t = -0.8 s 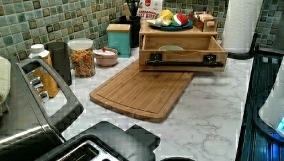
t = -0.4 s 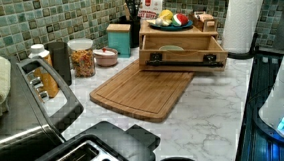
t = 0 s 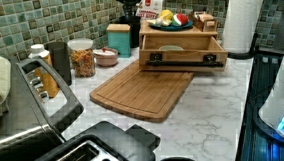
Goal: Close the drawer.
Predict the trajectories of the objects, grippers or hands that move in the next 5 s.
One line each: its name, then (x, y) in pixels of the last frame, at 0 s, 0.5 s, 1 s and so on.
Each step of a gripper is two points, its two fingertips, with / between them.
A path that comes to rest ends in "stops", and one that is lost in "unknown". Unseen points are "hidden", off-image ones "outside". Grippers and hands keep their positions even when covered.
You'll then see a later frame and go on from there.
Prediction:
wooden drawer with black handle: (182, 54) (182, 54) (182, 54) (182, 54) (182, 54) (182, 54) (182, 54) (181, 53) (181, 52) (180, 50) (179, 48)
black robot gripper: (132, 27)/(130, 24) (135, 38)/(133, 35) (142, 49)/(140, 46) (154, 60)/(153, 58) (166, 72)/(166, 69) (170, 77)/(170, 74) (178, 79)/(178, 76) (180, 75)/(180, 73) (182, 71)/(182, 69) (184, 67)/(184, 65) (183, 63)/(183, 61)

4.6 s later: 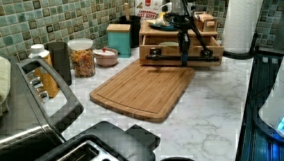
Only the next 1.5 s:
wooden drawer with black handle: (180, 50) (179, 48) (178, 46) (177, 44)
black robot gripper: (184, 66)/(184, 64) (183, 62)/(183, 60) (181, 58)/(181, 55) (180, 53)/(180, 51)

